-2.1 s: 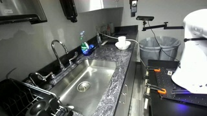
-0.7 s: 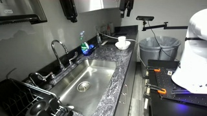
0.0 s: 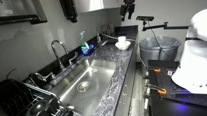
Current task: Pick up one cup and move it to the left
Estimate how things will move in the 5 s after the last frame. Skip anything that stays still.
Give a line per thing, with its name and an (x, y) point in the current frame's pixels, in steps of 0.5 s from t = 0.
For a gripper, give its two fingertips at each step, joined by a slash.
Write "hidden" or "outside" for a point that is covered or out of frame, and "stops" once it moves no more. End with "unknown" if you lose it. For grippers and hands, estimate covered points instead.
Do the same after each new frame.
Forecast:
gripper: (129, 19)/(123, 21) (128, 20)/(122, 22) (128, 26)/(122, 29) (128, 28)/(123, 31) (126, 29)/(123, 32) (126, 30)/(123, 33) (125, 32)/(124, 36) (124, 35)/(122, 38) (123, 36)/(122, 39) (122, 38)/(122, 39) (122, 38)/(122, 39)

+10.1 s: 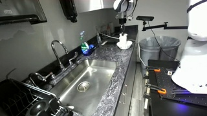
white foam cup: (123, 39) (122, 36) (121, 33) (120, 30) (119, 27) (119, 28) (120, 32) (120, 34) (120, 35) (118, 40) (118, 45)
gripper: (123, 35)/(123, 36) (122, 33)/(122, 33) (121, 30)/(121, 30) (120, 28)/(120, 28) (119, 24)/(119, 24) (119, 24)/(119, 25) (121, 29)/(121, 30) (121, 31)/(121, 31) (120, 32)/(120, 32) (118, 37)/(118, 37) (118, 43)/(118, 43)

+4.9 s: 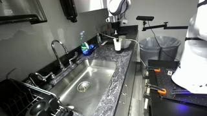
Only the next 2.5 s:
white foam cup: (118, 44) (118, 47) (117, 48) (116, 49) stops
gripper: (118, 41)/(118, 41) (118, 45)/(118, 45) (117, 46)/(117, 46) (115, 47)/(115, 47) (115, 46)/(115, 48) (114, 41)/(114, 45)

